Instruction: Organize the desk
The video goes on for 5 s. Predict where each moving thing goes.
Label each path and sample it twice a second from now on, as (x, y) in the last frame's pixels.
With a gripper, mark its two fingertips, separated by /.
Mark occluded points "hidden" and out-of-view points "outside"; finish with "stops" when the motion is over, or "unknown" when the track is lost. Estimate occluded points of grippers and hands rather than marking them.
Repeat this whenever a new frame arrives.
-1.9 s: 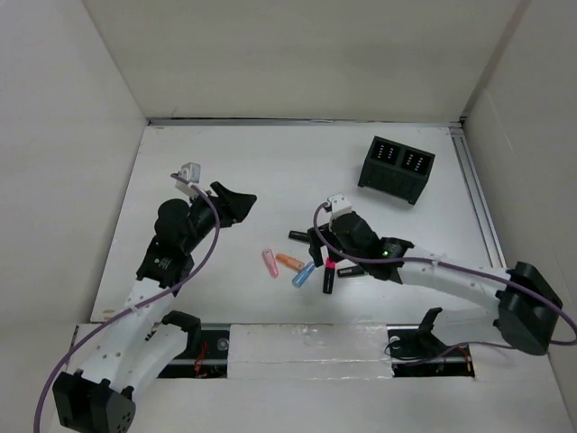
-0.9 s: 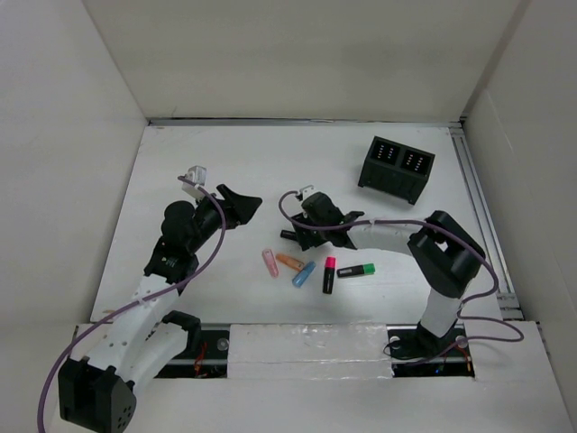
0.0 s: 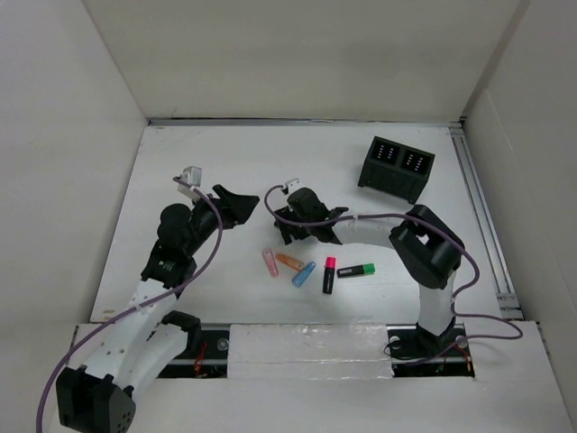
robot's left gripper: (242, 199)/(257, 197) (227, 195)/(242, 192) (263, 202)/(274, 199) (255, 196)/(272, 194) (255, 195)/(273, 194) (254, 193)/(273, 192) (249, 191)/(267, 190) stops
robot's right gripper: (283, 235)/(302, 226) (299, 240)/(305, 237) (394, 142)/(401, 146) (419, 139)/(426, 143) (421, 150)/(427, 154) (407, 147)/(423, 156) (336, 221)/(346, 222) (324, 268)/(336, 267) (322, 260)/(329, 260) (363, 173)/(369, 175) (441, 132)/(447, 137)

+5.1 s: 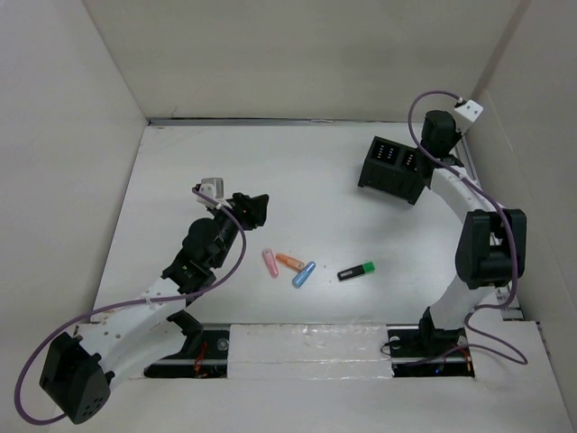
black highlighter with green cap: (356, 271) (356, 271) (356, 271) (353, 272) (347, 271) (346, 258) (371, 196) hidden hidden hidden (419, 164)
robot's right gripper: (443, 132)/(449, 136) (425, 132)/(437, 139) (369, 213)/(369, 213) (349, 261)/(371, 269) (340, 258)/(356, 264) (339, 256)/(345, 258) (394, 161)/(400, 165) (454, 113)/(460, 118) (428, 129)/(434, 133) (417, 138)/(432, 149) (318, 184)/(321, 184)

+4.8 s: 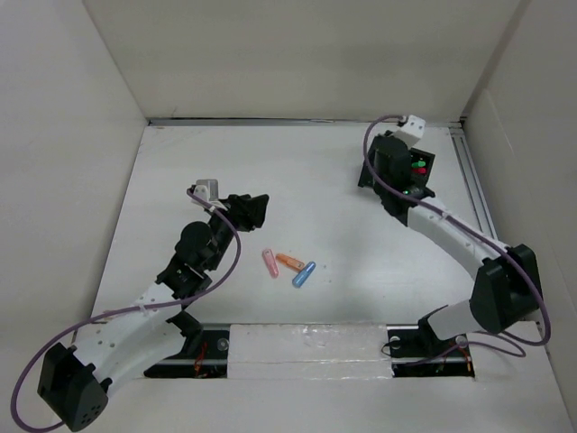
robot's left gripper: (249, 194)/(266, 194) (237, 194)/(254, 192) (223, 198)/(239, 194) (226, 198)/(242, 194) (241, 201)/(258, 199) (243, 202)/(260, 200) (243, 201)/(259, 199) (218, 198)/(234, 192) (210, 201)/(225, 192) (226, 200)/(243, 194) (245, 194)/(265, 191)
robot's right gripper: (375, 145)/(375, 145) (284, 247)/(299, 238) (283, 268)/(292, 260) (297, 238)/(303, 236) (376, 126)/(382, 128) (389, 137)/(395, 139) (383, 140)/(392, 142) (277, 227)/(285, 225) (266, 263)/(272, 261) (309, 204)/(315, 204) (378, 145)/(383, 147)

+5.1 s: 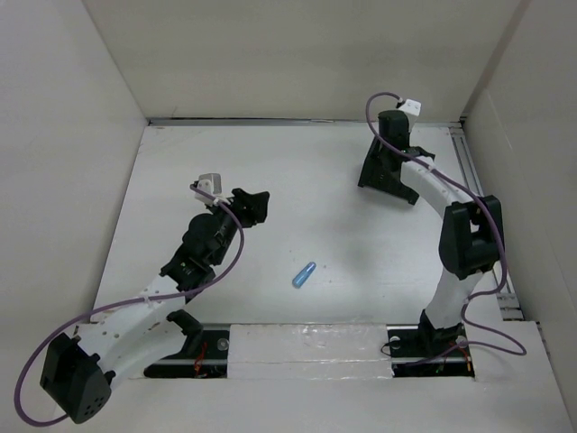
translucent blue tube: (304, 274) (304, 274) (304, 274) (304, 274) (302, 273) (305, 273) (363, 171) hidden (377, 160) stops
robot's left gripper: (247, 194)/(267, 192) (247, 194)/(267, 192) (242, 194)/(262, 192) (241, 193)/(260, 191) (242, 194)/(261, 192) (237, 195)/(256, 192) (246, 199)/(265, 197) (249, 199)/(269, 198) (249, 199)/(269, 198) (233, 197)/(254, 192) (218, 211)/(237, 203)
robot's right gripper: (384, 142)/(390, 144) (379, 149)/(380, 149) (296, 264)/(313, 259) (291, 283)/(313, 278) (291, 269)/(307, 265) (301, 265)/(307, 263) (361, 150)/(367, 152) (396, 129)/(401, 131) (384, 140)/(402, 146) (338, 186)/(338, 186) (340, 239)/(353, 235)

